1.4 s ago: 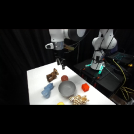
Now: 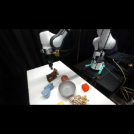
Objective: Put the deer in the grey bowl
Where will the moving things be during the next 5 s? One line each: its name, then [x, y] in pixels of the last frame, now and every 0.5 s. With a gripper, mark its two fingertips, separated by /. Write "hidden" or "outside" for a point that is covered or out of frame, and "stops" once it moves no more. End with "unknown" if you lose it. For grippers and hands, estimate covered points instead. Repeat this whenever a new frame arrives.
brown plush deer: [53, 75] [53, 75] [52, 76] [52, 75] [52, 72] [53, 69] [55, 68] [61, 69] [66, 76] [66, 83] [64, 86]
robot gripper: [52, 69]/[50, 67] [51, 72]/[55, 69] [50, 75]/[56, 73] [51, 76]/[55, 74] [51, 72]/[53, 71] [52, 68]/[53, 67] [54, 66]/[54, 65] [60, 67]/[59, 65] [66, 74]/[65, 72] [66, 82]/[65, 80] [64, 80]/[63, 77]

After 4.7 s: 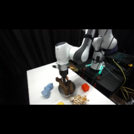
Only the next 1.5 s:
brown plush deer: [65, 85] [64, 86] [62, 86] [61, 86]
robot gripper: [66, 84]/[65, 82] [63, 77]/[62, 74] [61, 71]/[58, 66] [59, 66]/[56, 61]

